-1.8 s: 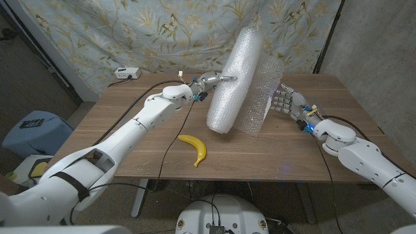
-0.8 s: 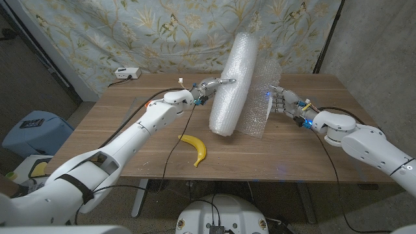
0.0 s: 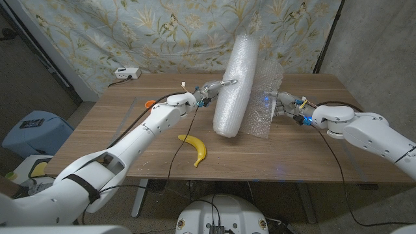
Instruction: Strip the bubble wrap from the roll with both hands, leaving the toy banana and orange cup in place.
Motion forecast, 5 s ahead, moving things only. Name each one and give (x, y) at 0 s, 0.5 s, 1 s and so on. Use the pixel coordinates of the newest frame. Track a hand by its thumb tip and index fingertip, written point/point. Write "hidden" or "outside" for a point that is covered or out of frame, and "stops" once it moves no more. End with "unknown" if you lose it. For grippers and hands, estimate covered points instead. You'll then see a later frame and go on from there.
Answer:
left robot hand: (237, 81)/(241, 85) (239, 83)/(243, 87) (239, 83)/(244, 89) (239, 83)/(244, 90) (238, 84)/(244, 90) (238, 84)/(245, 91) (236, 83)/(245, 92) (236, 83)/(245, 92) stops
right robot hand: (265, 92)/(265, 99) (263, 96)/(265, 102) (264, 98)/(265, 104) (264, 99)/(265, 105) (266, 101)/(266, 105) (267, 103)/(266, 105) (268, 102)/(266, 103) stops

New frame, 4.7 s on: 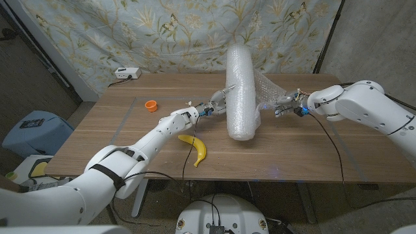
left robot hand: (235, 85)/(246, 95) (234, 85)/(246, 95) (233, 84)/(246, 95) (232, 82)/(245, 93) (231, 80)/(244, 92) (228, 81)/(242, 92) (225, 81)/(241, 92) (224, 80)/(240, 92) (223, 80)/(240, 92) (223, 81)/(239, 93) (221, 82)/(237, 94)

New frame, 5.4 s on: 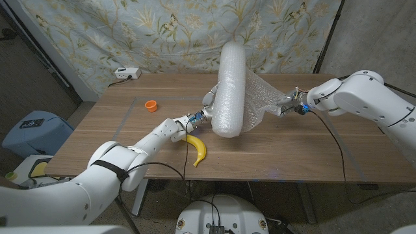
bubble wrap roll: (240, 92) (238, 91) (236, 91) (235, 89) (234, 87) (231, 86) (230, 85) stops
left robot hand: (220, 81)/(235, 94) (217, 81)/(232, 94) (216, 80)/(231, 93) (214, 79)/(229, 92) (213, 77)/(228, 89) (210, 76)/(226, 88) (208, 76)/(224, 87) (207, 77)/(222, 88) stops

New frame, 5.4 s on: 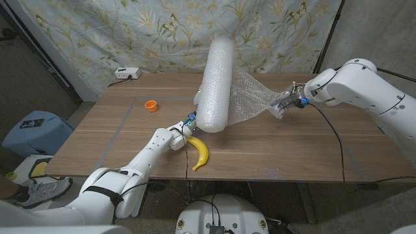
left robot hand: (205, 77)/(221, 88) (205, 77)/(222, 88) (205, 78)/(222, 89) (205, 79)/(222, 90) (204, 81)/(221, 91) (202, 80)/(220, 91) (200, 78)/(218, 89) (196, 76)/(215, 87) (193, 76)/(212, 87) (192, 78)/(211, 88) (191, 79)/(210, 90)
right robot hand: (271, 105)/(272, 109) (274, 104)/(275, 107) (278, 103)/(279, 107) (279, 102)/(280, 106) (279, 101)/(280, 105) (280, 100)/(281, 104) (279, 99)/(280, 103) (278, 98)/(279, 102) (276, 98)/(278, 101) (277, 98)/(278, 101) (280, 97)/(281, 101)

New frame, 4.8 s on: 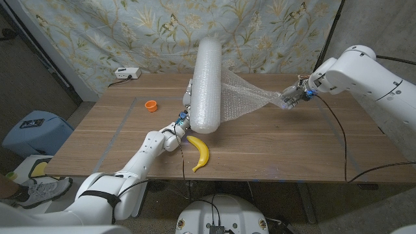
bubble wrap roll: (224, 88) (223, 90) (223, 91) (224, 91) (226, 91) (228, 93) (230, 94) (229, 94) stops
left robot hand: (191, 79)/(211, 89) (192, 79)/(210, 90) (192, 81)/(210, 92) (191, 80)/(210, 92) (190, 78)/(209, 91) (189, 77)/(210, 90) (187, 78)/(210, 89) (187, 79)/(209, 90) (186, 80)/(209, 91) (185, 81)/(209, 92) (183, 82)/(207, 93)
right robot hand: (278, 98)/(280, 101) (283, 97)/(284, 101) (285, 96)/(286, 100) (287, 95)/(288, 100) (289, 93)/(288, 98) (292, 93)/(290, 98) (293, 93)/(291, 98) (291, 92)/(290, 98) (291, 92)/(289, 98) stops

